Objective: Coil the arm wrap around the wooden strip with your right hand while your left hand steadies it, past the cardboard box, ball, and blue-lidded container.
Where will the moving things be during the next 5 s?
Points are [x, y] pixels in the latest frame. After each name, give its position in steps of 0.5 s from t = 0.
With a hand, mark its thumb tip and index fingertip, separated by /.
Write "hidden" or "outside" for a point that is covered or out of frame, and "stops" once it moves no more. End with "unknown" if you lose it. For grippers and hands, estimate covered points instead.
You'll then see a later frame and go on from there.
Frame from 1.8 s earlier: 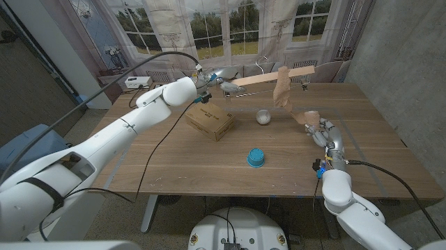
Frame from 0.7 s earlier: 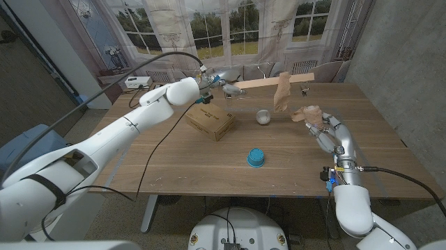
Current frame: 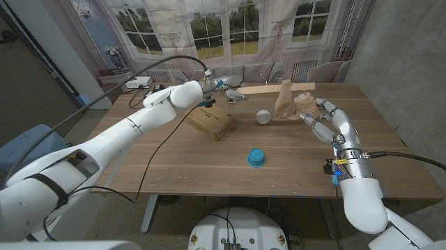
wooden clip hanger: [270, 91] [271, 95] [272, 98] [273, 99] [274, 100] [276, 102] [279, 104] [282, 106] [283, 103] [284, 99] [284, 92]
beige elastic arm wrap: [294, 103] [297, 99] [301, 89] [299, 76] [296, 66] [295, 63] [297, 65] [298, 67] [307, 71] [316, 78] [318, 83]
left robot hand: [248, 98]/[242, 83] [249, 101]/[244, 87] [249, 103]/[245, 88] [250, 104]/[246, 89] [252, 105]/[248, 90] [253, 106]/[250, 92] [254, 107]/[253, 93] [255, 108]/[256, 94] [254, 106]/[254, 92] [253, 103]/[252, 88] [253, 99]/[250, 85]
right robot hand: [301, 115]/[316, 101] [302, 105]/[316, 89] [305, 90]/[320, 72] [302, 72]/[317, 51] [295, 57]/[310, 35] [294, 48]/[309, 27] [298, 42]/[313, 24] [302, 35]/[317, 21] [318, 40]/[333, 28] [333, 53]/[347, 44] [342, 69]/[356, 65]

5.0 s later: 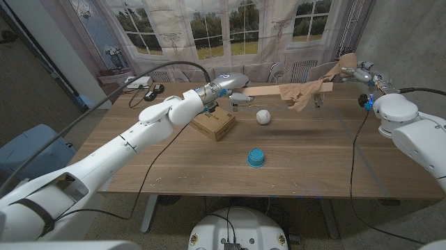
wooden clip hanger: [284, 92] [284, 83] [282, 75] [280, 73] [277, 71] [275, 72] [274, 75] [273, 79] [273, 85] [275, 92] [277, 97]
beige elastic arm wrap: [318, 83] [317, 81] [312, 81] [306, 78] [306, 82] [306, 87] [304, 89] [301, 90] [301, 90] [305, 89] [304, 87]
left robot hand: [253, 99]/[250, 85] [254, 92]/[249, 79] [254, 88]/[249, 74] [254, 86]/[247, 73] [252, 84]/[245, 71] [250, 85]/[244, 71] [250, 86]/[243, 72] [249, 89]/[243, 75] [250, 93]/[245, 78] [253, 97]/[249, 83] [255, 100]/[252, 86]
right robot hand: [342, 69]/[356, 65] [339, 87]/[353, 85] [325, 104]/[338, 102] [318, 112]/[330, 111] [319, 117]/[331, 115] [319, 119]/[332, 116] [315, 118]/[328, 112] [311, 115]/[324, 106] [309, 107]/[324, 96] [312, 94]/[326, 80] [309, 82]/[322, 67]

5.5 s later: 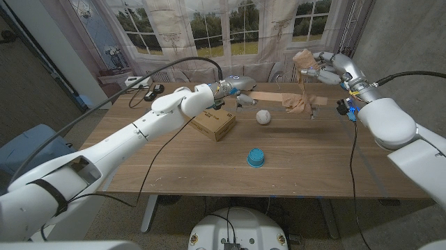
wooden clip hanger: [280, 100] [282, 100] [282, 98] [283, 97] [284, 96] [284, 96] [285, 97] [279, 94] [265, 91] [248, 93] [235, 98]
beige elastic arm wrap: [300, 85] [298, 86] [295, 90] [297, 92] [298, 94] [300, 97] [303, 108] [293, 101] [276, 94] [261, 97] [250, 102]
left robot hand: [256, 102]/[254, 87] [256, 102]/[254, 88] [256, 101]/[253, 87] [256, 100]/[253, 86] [256, 99]/[253, 85] [256, 99]/[254, 85] [256, 100]/[254, 85] [252, 99]/[249, 85] [242, 98]/[238, 83] [229, 100]/[224, 87] [219, 105]/[213, 93]
right robot hand: [302, 72]/[314, 56] [293, 69]/[304, 56] [289, 76]/[298, 63] [290, 81]/[298, 70] [292, 86]/[299, 75] [289, 80]/[297, 76] [291, 71]/[296, 80] [295, 62]/[298, 67] [307, 50]/[302, 45] [317, 45]/[311, 35] [320, 43]/[313, 31]

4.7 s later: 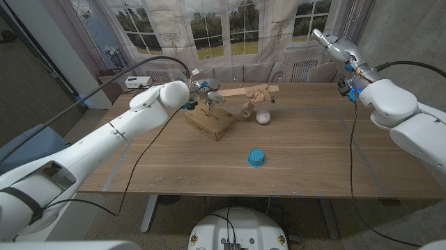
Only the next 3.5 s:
wooden clip hanger: [242, 94] [231, 101] [221, 108] [216, 113] [213, 115] stops
beige elastic arm wrap: [255, 98] [246, 104] [238, 110] stops
left robot hand: [224, 101]/[218, 89] [215, 108]/[209, 96] [206, 114]/[200, 103] [204, 119]/[196, 108] [203, 120]/[194, 107] [201, 117]/[194, 99] [211, 110]/[203, 95] [224, 103]/[213, 92]
right robot hand: [321, 43]/[314, 31] [319, 43]/[312, 30] [318, 43]/[310, 29] [315, 43]/[307, 30] [314, 43]/[306, 30] [314, 43]/[306, 30] [314, 46]/[306, 32] [314, 49]/[307, 36]

